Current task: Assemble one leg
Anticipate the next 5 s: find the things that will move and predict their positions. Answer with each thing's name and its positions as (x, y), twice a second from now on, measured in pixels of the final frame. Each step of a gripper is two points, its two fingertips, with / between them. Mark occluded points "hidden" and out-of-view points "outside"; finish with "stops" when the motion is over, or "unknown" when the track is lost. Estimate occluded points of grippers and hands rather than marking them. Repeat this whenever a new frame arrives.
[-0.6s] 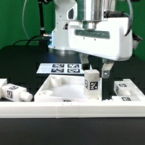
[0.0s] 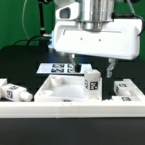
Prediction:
white square table leg with tags: (92, 85) (92, 85) (92, 85) (90, 85) (87, 85) (89, 85) (89, 85) (89, 85) (89, 85) (89, 85) (88, 85)
gripper: (81, 72)/(105, 76) (76, 73)/(103, 75) (78, 73)/(100, 75) (83, 73)/(95, 75) (83, 73)/(92, 75) (86, 72)/(91, 75) (86, 72)/(92, 75) (80, 70)/(103, 76) (75, 74)/(103, 77) (75, 75)/(101, 76) (82, 75)/(95, 76)

